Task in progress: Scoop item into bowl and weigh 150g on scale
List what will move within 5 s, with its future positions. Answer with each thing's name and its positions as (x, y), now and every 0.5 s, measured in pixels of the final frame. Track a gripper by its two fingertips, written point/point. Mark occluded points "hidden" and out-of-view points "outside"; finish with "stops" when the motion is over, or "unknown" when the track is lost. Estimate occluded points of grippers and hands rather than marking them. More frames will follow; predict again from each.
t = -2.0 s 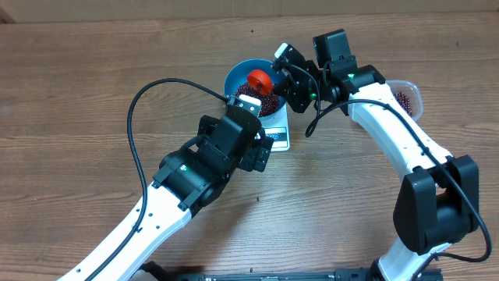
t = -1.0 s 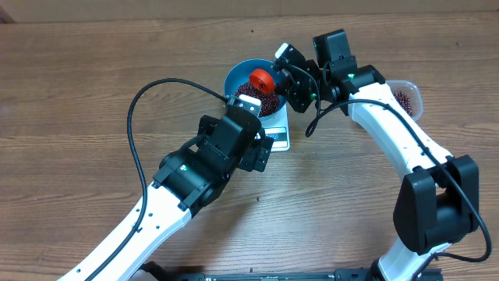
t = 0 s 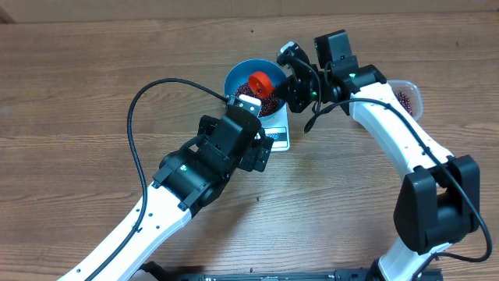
red scoop with blue handle: (267, 86) (315, 85) (369, 82) (411, 82) (404, 89) (396, 96) (390, 103) (387, 107) (384, 111) stops
robot's right gripper: (276, 92)/(276, 92) (312, 86)/(312, 86) (392, 84)/(392, 84) (412, 93)/(412, 93) (421, 91)/(421, 91) (403, 98)/(403, 98) (382, 98)/(403, 112) (381, 104)/(412, 124) (382, 112)/(414, 129) (377, 118)/(411, 130) (383, 124)/(421, 128)

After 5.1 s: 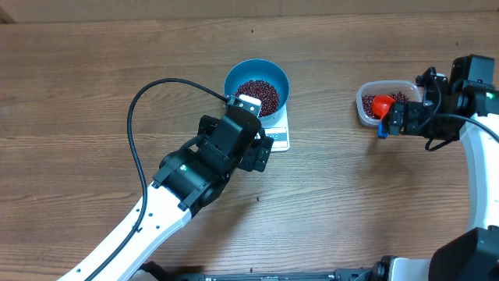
robot's left gripper: (221, 124)/(262, 139) (221, 124)/(262, 139) (221, 124)/(262, 139) (221, 125)/(262, 139) (224, 126)/(265, 141) (229, 138)/(268, 144) (227, 146)/(265, 147) stops

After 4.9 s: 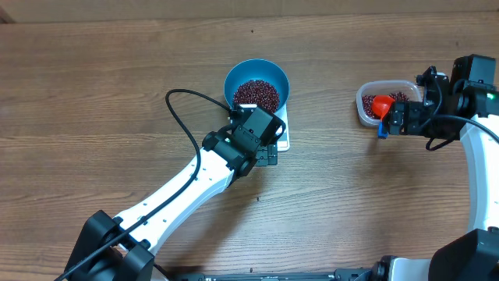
robot's left gripper: (227, 147)/(265, 146) (227, 147)/(265, 147) (226, 149)/(264, 149) (198, 156)/(238, 152) (162, 155)/(199, 150) (151, 160)/(190, 160) (147, 166)/(187, 168) (141, 163)/(183, 166) stops

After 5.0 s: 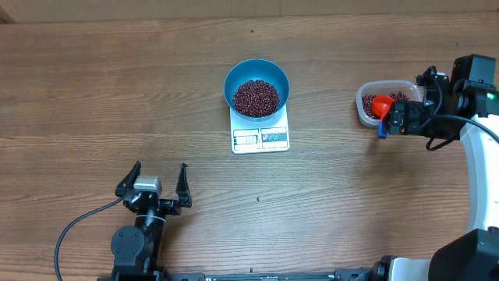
robot's right gripper: (385, 122)/(424, 125) (385, 122)/(424, 125) (385, 110)/(424, 112) (384, 102)/(427, 97) (368, 133)/(411, 123) (358, 153)/(400, 141) (353, 160)/(396, 149) (358, 158)/(402, 153) stops

